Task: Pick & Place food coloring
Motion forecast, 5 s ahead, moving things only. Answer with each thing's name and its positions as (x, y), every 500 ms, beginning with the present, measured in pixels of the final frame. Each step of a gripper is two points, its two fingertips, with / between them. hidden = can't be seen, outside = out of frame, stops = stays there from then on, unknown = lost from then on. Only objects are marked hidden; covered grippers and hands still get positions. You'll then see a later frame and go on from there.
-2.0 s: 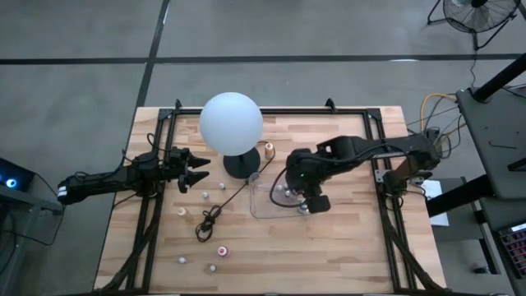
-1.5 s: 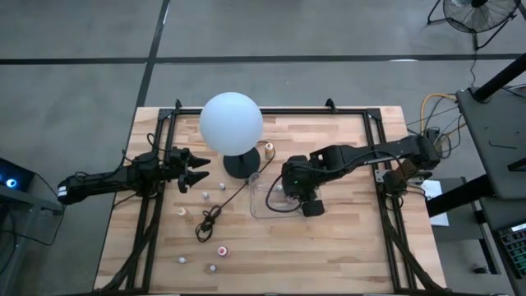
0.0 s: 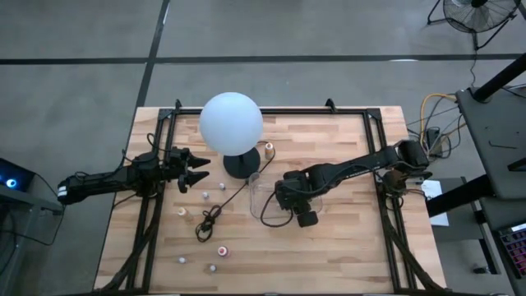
robot's right gripper: (293, 209)/(291, 202) (294, 209)/(291, 196) (299, 198)/(297, 181) (312, 179)/(314, 160) (315, 161)/(320, 142) (297, 146)/(302, 128) (279, 141)/(282, 124) (270, 151)/(271, 135) (269, 153)/(270, 138) stops

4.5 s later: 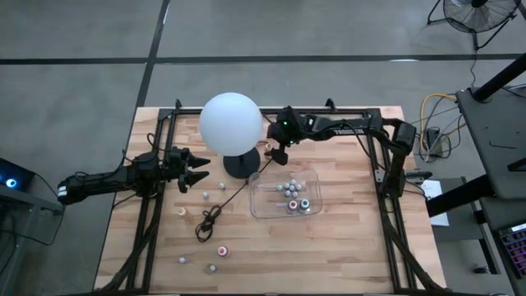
yellow food coloring bottle: (269, 151) (269, 151) (269, 151) (275, 149) (286, 152) (295, 166) (293, 177) (287, 187) (282, 196) (283, 203) (284, 207)
robot's right gripper: (264, 154)/(267, 139) (265, 153)/(268, 140) (266, 151)/(268, 144) (272, 147)/(273, 142) (282, 147)/(283, 141) (292, 166)/(292, 160) (300, 180)/(299, 173) (287, 193)/(284, 186) (280, 200)/(277, 193) (281, 208)/(278, 202) (282, 210)/(280, 204)

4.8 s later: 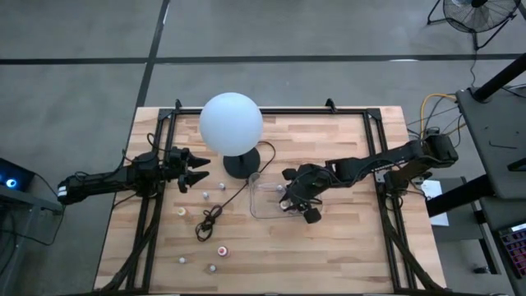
robot's right gripper: (283, 209)/(280, 203) (281, 212)/(279, 206) (280, 213)/(278, 207) (284, 214)/(279, 204) (286, 215)/(280, 202) (286, 215)/(280, 201) (286, 208)/(280, 192) (278, 199)/(278, 179) (297, 214)/(295, 192) (317, 192)/(318, 174) (325, 184)/(328, 169)

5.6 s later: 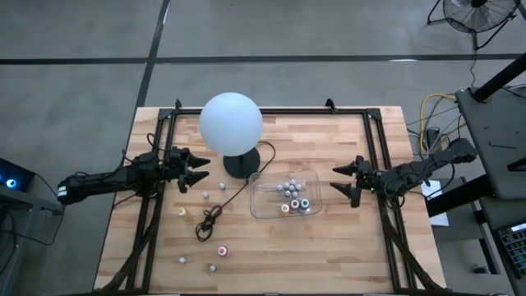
robot's left gripper: (210, 162)/(210, 172) (210, 162)/(210, 172) (210, 162)/(210, 172) (210, 162)/(210, 172) (210, 162)/(210, 172) (210, 162)/(210, 172) (210, 162)/(210, 172) (210, 162)/(209, 170) (210, 163)/(211, 172) (210, 165)/(211, 174) (198, 150)/(203, 156)

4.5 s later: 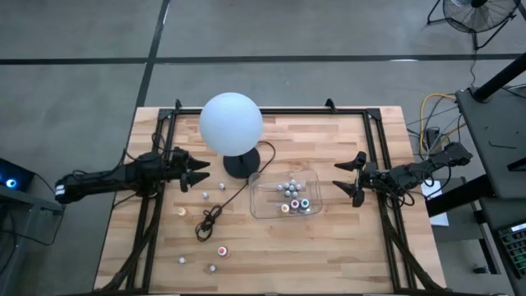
robot's left gripper: (210, 165)/(211, 174) (198, 150)/(203, 156) (202, 160)/(207, 163) (206, 189)/(209, 196) (212, 196)/(217, 206) (216, 183)/(227, 191) (223, 185)/(236, 190) (216, 177)/(230, 183) (217, 180)/(230, 185) (218, 180)/(231, 185) (222, 184)/(234, 189)

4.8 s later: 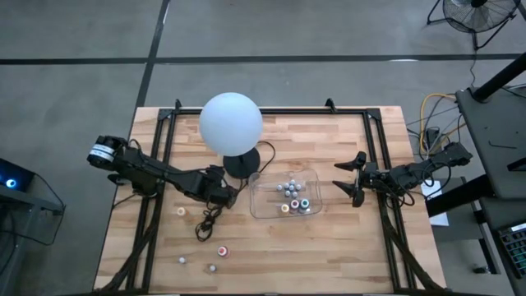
robot's left gripper: (221, 185)/(233, 190) (224, 186)/(236, 192) (223, 184)/(234, 189) (225, 186)/(230, 188) (226, 186)/(229, 187) (227, 187)/(228, 188) (228, 189)/(229, 189) (226, 193)/(227, 194) (223, 203)/(224, 204) (237, 205)/(238, 206) (257, 200)/(258, 201)

